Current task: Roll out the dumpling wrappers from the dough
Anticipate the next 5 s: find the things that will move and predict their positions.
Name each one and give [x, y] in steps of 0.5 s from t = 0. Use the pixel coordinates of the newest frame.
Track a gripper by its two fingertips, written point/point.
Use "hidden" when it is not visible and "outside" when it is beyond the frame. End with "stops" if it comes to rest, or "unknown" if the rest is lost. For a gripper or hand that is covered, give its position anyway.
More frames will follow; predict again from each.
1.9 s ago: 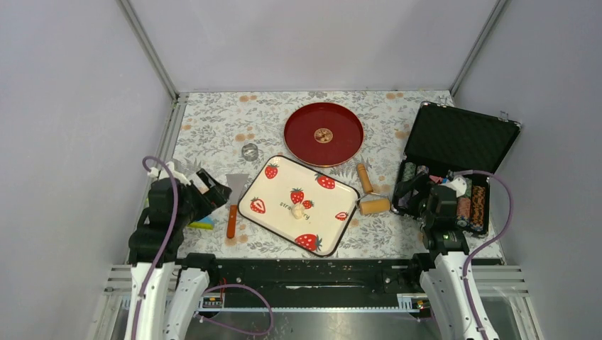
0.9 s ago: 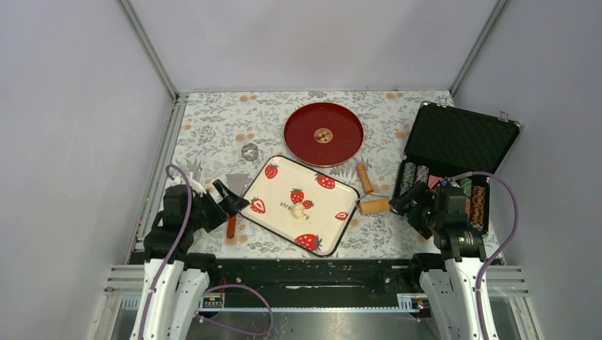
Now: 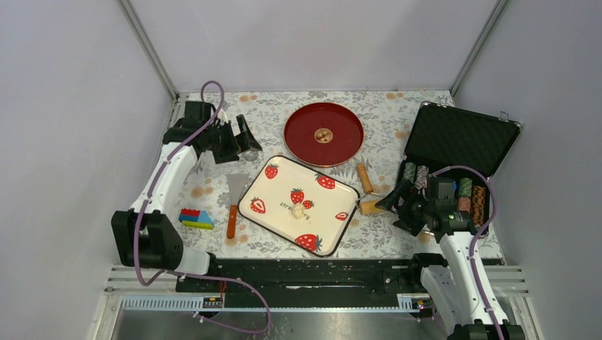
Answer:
strawberry-print tray: [298, 206] [298, 206] [298, 206] [298, 206] [291, 202] stops
small dough ball: [298, 211] [298, 211] [298, 211] [298, 211] [290, 208] [288, 206] [288, 206] [287, 204] [286, 202] [291, 205] [292, 206]
robot's left gripper: [239, 158]/[261, 148] [267, 154]/[289, 149] [260, 150]/[284, 147] [260, 146]/[283, 144] [258, 145]/[281, 142] [257, 145]/[280, 142] [258, 149]/[281, 145] [256, 148]/[279, 143] [255, 147]/[277, 142] [253, 146]/[275, 140] [242, 149]/[265, 141]
robot's right gripper: [376, 205]/[393, 222] [363, 205]/[383, 219] [345, 209]/[369, 219] [332, 215]/[356, 222] [317, 215]/[341, 222] [316, 212]/[340, 218] [320, 216]/[341, 223] [327, 217]/[337, 222] [336, 211]/[339, 211] [349, 210]/[349, 210] [342, 208]/[354, 208]

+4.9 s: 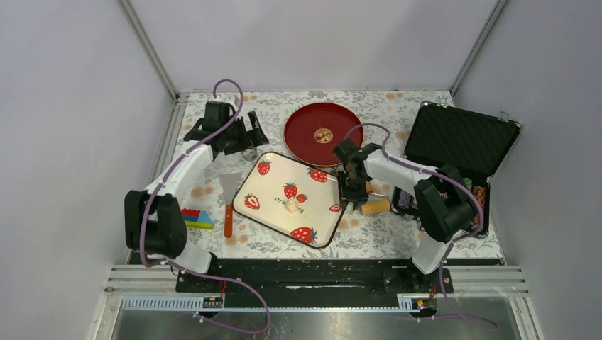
strawberry-print tray: [291, 200] [291, 200] [291, 201] [293, 208] stops
small dough ball: [292, 206] [292, 206] [292, 207] [296, 215] stops
robot's left gripper: [244, 148]/[267, 141] [236, 173]/[256, 166] [245, 178]/[264, 171] [246, 196]/[264, 189] [244, 208]/[264, 202] [237, 212]/[261, 205] [227, 180]/[253, 177] stops
robot's right gripper: [343, 208]/[353, 208] [330, 214]/[351, 219] [322, 209]/[341, 217] [326, 211]/[347, 217] [329, 207]/[350, 211] [328, 204]/[351, 207] [339, 189]/[365, 191] [356, 181]/[381, 177] [355, 182]/[375, 179] [360, 178]/[367, 177] [359, 184]/[367, 183]

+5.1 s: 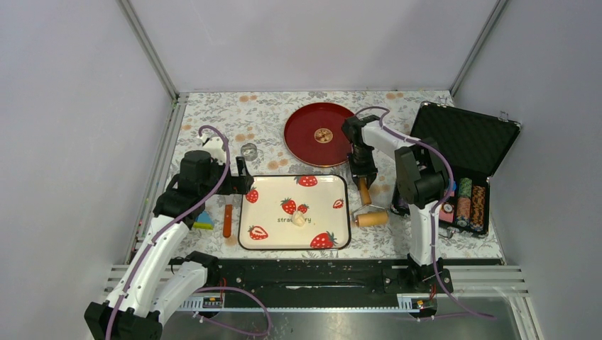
wooden dough roller: [370, 204] [369, 207] [371, 209] [372, 198] [369, 183] [368, 176] [368, 176] [368, 179] [367, 197] stops
robot's left gripper: [226, 177]/[252, 178] [226, 177]/[253, 179] [228, 178]/[254, 179] [253, 183]/[275, 189] [287, 182]/[303, 193] [294, 186]/[310, 196] [288, 195]/[304, 205] stops
robot's right gripper: [360, 189]/[367, 188] [360, 192]/[368, 191] [363, 193]/[371, 192] [372, 184]/[381, 184] [379, 183]/[379, 183] [362, 183]/[384, 184] [355, 166]/[374, 168] [357, 179]/[375, 180] [361, 191]/[381, 193] [353, 175]/[374, 177] [360, 192]/[376, 194]

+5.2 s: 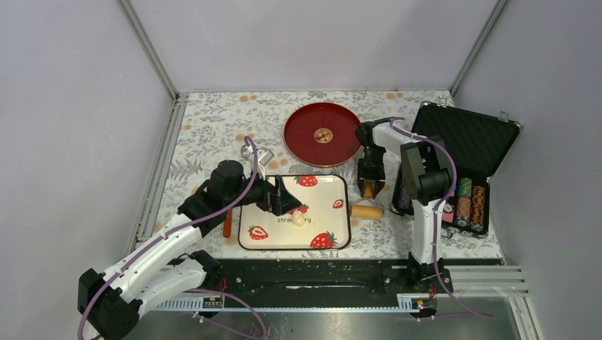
wooden dough roller: [367, 197] [372, 196] [375, 195] [370, 205] [365, 209] [363, 208] [341, 189] [294, 152] [277, 150] [294, 158] [299, 163]
robot's left gripper: [284, 194]/[301, 203] [283, 193]/[300, 202] [290, 193]/[307, 200] [325, 189]/[340, 198] [344, 201]/[358, 209] [359, 208]/[359, 208] [339, 197]/[340, 198] [281, 161]/[282, 161] [263, 152]/[263, 153] [280, 166]/[281, 166] [289, 168]/[289, 169]
robot's right gripper: [363, 197]/[374, 198] [367, 199]/[375, 199] [374, 184]/[383, 185] [366, 195]/[375, 196] [362, 198]/[370, 199] [361, 197]/[370, 199] [356, 184]/[382, 190] [367, 179]/[387, 187] [352, 172]/[371, 184] [335, 161]/[348, 174] [327, 161]/[338, 174]

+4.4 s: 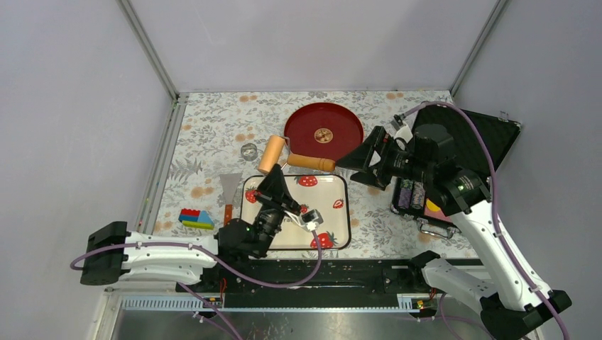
wooden dough roller: [293, 158] [298, 162] [303, 166] [308, 171] [311, 175] [313, 179] [317, 187] [324, 199] [330, 211] stops
robot's left gripper: [279, 165]/[280, 165] [288, 168]/[288, 168] [293, 174]/[293, 174] [296, 177]/[296, 178] [295, 179]/[295, 180] [292, 175]/[295, 183] [290, 174]/[309, 197] [286, 204]/[311, 224] [290, 213]/[312, 217] [269, 189]/[283, 179] [239, 202]/[255, 191]
robot's right gripper: [337, 162]/[350, 175] [328, 161]/[340, 175] [316, 163]/[325, 174] [315, 168]/[324, 178] [315, 170]/[322, 179] [316, 173]/[320, 178] [328, 188]/[333, 191] [335, 203]/[342, 204] [340, 210]/[347, 210] stops

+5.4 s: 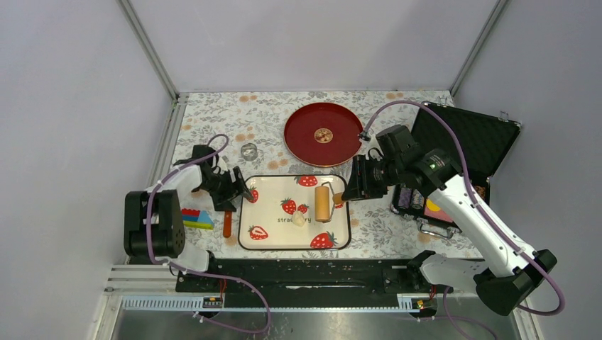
strawberry-print tray: [294, 212] [306, 214] [330, 217] [337, 217] [337, 217] [334, 215] stops
small dough ball: [298, 219] [311, 220] [334, 223] [340, 224] [340, 223] [337, 221] stops
wooden dough roller: [333, 201] [338, 201] [348, 203] [354, 203] [355, 203] [354, 203] [352, 203] [351, 203] [344, 202] stops
robot's left gripper: [236, 209]/[253, 199] [261, 211]/[273, 205] [277, 216]/[282, 213] [285, 217]/[289, 213] [293, 218]/[294, 217] [287, 216]/[287, 215] [274, 216]/[284, 209] [272, 216]/[280, 212] [278, 215]/[279, 214] stops
robot's right gripper: [343, 197]/[350, 197] [347, 196]/[354, 196] [356, 199]/[364, 198] [360, 199]/[368, 197] [360, 199]/[369, 198] [359, 198]/[368, 197] [356, 198]/[365, 197] [355, 198]/[363, 197] [347, 197]/[355, 195] [344, 198]/[352, 195] [344, 204]/[352, 201]

